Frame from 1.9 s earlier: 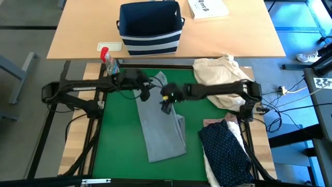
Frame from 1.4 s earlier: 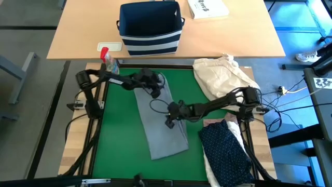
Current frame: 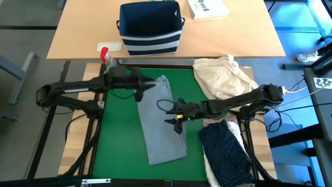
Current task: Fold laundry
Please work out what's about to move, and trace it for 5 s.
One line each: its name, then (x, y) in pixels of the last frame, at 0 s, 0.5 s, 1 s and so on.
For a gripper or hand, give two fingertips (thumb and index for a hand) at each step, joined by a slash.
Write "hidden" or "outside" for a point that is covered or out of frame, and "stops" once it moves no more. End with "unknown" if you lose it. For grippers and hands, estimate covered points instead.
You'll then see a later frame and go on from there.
light blue jeans: (161, 122) (161, 122) (161, 122) (161, 122) (161, 122) (161, 122) (161, 122) (161, 122) (159, 132) (157, 141) (152, 136)
robot's left gripper: (156, 81)/(157, 86) (150, 103)/(148, 110) (147, 136)/(144, 144) (164, 148)/(163, 156) (158, 153)/(158, 163) (155, 159)/(154, 168) (155, 157)/(154, 165) (154, 157)/(154, 163) (155, 162)/(155, 164) (158, 186)/outside (154, 171)/(154, 173)
robot's right gripper: (164, 120)/(166, 113) (167, 137)/(166, 129) (175, 151)/(174, 141) (189, 158)/(186, 148) (182, 159)/(180, 150) (178, 157)/(177, 149) (180, 160)/(179, 152) (180, 156)/(179, 149) (180, 152)/(180, 151) (189, 171)/(189, 170) (185, 152)/(185, 151)

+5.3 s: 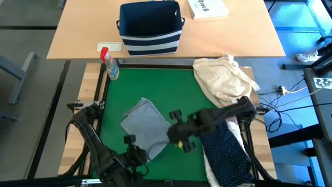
light blue jeans: (147, 129) (146, 116) (141, 110) (137, 103) (132, 97) (132, 97) (132, 97) (132, 96) (134, 98) (138, 114) (139, 117)
robot's left gripper: (145, 153)/(145, 155) (123, 115)/(123, 116) (114, 101)/(115, 102) (112, 94)/(113, 95) (107, 93)/(110, 95) (114, 87)/(116, 89) (123, 88)/(125, 90) (127, 78)/(130, 79) (128, 84)/(130, 85) (146, 101)/(147, 104) (149, 102)/(149, 105)
robot's right gripper: (175, 135)/(175, 134) (155, 108)/(155, 107) (138, 86)/(138, 85) (129, 76)/(130, 75) (128, 79)/(132, 73) (130, 77)/(134, 71) (149, 82)/(151, 74) (154, 90)/(155, 83) (158, 97)/(158, 91) (159, 110)/(159, 103) (156, 116)/(157, 109)

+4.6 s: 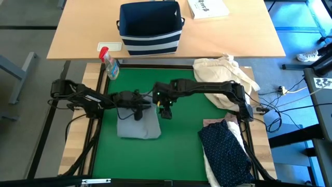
light blue jeans: (139, 117) (140, 117) (140, 117) (141, 117) (143, 117) (148, 116) stops
robot's left gripper: (150, 104)/(151, 107) (143, 100)/(143, 103) (133, 107)/(134, 110) (138, 110)/(138, 112) (132, 128)/(132, 131) (132, 126)/(132, 129) (135, 114)/(135, 118) (138, 103)/(141, 110) (143, 104)/(145, 111) (140, 106)/(142, 112) (140, 107)/(142, 113)
robot's right gripper: (160, 113)/(160, 105) (152, 115)/(154, 107) (152, 115)/(155, 108) (151, 118)/(152, 110) (152, 137)/(152, 129) (160, 132)/(160, 124) (165, 109)/(168, 102) (162, 106)/(167, 102) (161, 107)/(167, 103) (159, 111)/(165, 107) (154, 113)/(159, 109)

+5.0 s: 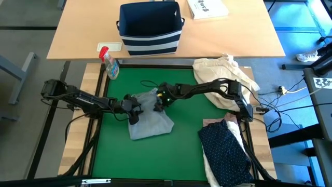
light blue jeans: (150, 116) (149, 116) (148, 115) (146, 100) (145, 64) (150, 26) (162, 9) (160, 11) (157, 16) (162, 19) (161, 19)
navy striped fabric basket: (150, 28) (150, 28) (150, 28) (150, 28) (150, 28) (150, 28) (150, 28) (145, 28) (141, 28) (146, 33) (147, 34)
hand on the right: outside outside outside outside outside (174, 161)/(183, 154) (165, 148)/(174, 140) (158, 143)/(165, 136) (156, 146)/(164, 139) (167, 147)/(175, 141) (170, 148)/(178, 142)
robot's left gripper: (140, 107)/(142, 113) (140, 107)/(142, 113) (140, 106)/(142, 112) (136, 96)/(138, 103) (120, 67)/(123, 75) (117, 62)/(121, 71) (107, 49)/(114, 56) (102, 47)/(110, 53) (104, 47)/(112, 54) (119, 50)/(126, 56) (131, 37)/(137, 43)
robot's right gripper: (154, 113)/(159, 109) (153, 114)/(156, 111) (153, 112)/(155, 111) (152, 98)/(153, 96) (152, 65)/(154, 63) (164, 20)/(165, 19) (174, 2)/(175, 3) (165, 10)/(167, 10) (159, 17)/(160, 17) (163, 20)/(165, 20) (164, 18)/(165, 17)

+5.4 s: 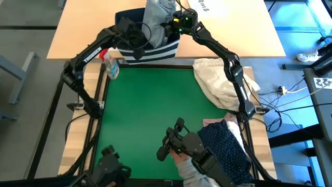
light blue jeans: (159, 20) (159, 20) (157, 25) (152, 33) (152, 42) (154, 46) (153, 46) (157, 52) (157, 54) stops
navy striped fabric basket: (148, 35) (148, 35) (150, 39) (152, 45) (154, 48) stops
hand on the right: (170, 150)/(178, 144) (170, 149)/(178, 143) (167, 157)/(175, 151) (161, 171)/(169, 165) (159, 179)/(167, 174) (160, 178)/(168, 173) (162, 178)/(171, 172) (170, 183)/(180, 176) (171, 173)/(180, 168) outside outside
robot's left gripper: (139, 42)/(143, 48) (141, 43)/(143, 49) (138, 48)/(140, 52) (150, 60)/(150, 60) (155, 64)/(155, 65) (155, 64)/(155, 65) (154, 64)/(154, 64) (154, 63)/(154, 63) (154, 63)/(154, 63) (154, 63)/(154, 63) (153, 59)/(154, 62)
robot's right gripper: (162, 22)/(163, 21) (163, 21)/(165, 20) (163, 21)/(164, 20) (152, 27)/(154, 27) (155, 44)/(157, 43) (152, 46)/(154, 45) (158, 52)/(160, 51) (164, 54)/(171, 51) (158, 38)/(165, 33) (169, 58)/(172, 55) (168, 39)/(171, 36)

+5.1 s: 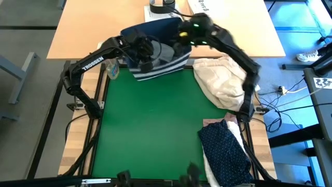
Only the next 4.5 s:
navy polka-dot garment: (225, 154) (225, 154) (225, 154) (225, 154) (221, 151) (196, 135) (181, 126) stops
white folded garment: (226, 157) (226, 157) (226, 157) (226, 157) (221, 154) (195, 138) (180, 128) stops
pink folded garment: (225, 147) (225, 147) (225, 147) (225, 147) (222, 145) (199, 132) (185, 124) stops
robot's left gripper: (153, 56)/(154, 60) (161, 69)/(161, 76) (168, 89)/(169, 96) (161, 111)/(162, 117) (162, 112)/(164, 119) (163, 111)/(165, 117) (170, 112)/(172, 118) (180, 123)/(181, 128) (181, 119)/(182, 124) (183, 121)/(185, 127)
robot's right gripper: (169, 40)/(172, 37) (188, 82)/(189, 77) (209, 121)/(209, 116) (231, 156)/(230, 150) (222, 150)/(222, 145) (190, 130)/(191, 126) (198, 133)/(198, 129) (211, 131)/(214, 127) (204, 128)/(210, 125) (193, 122)/(200, 121)

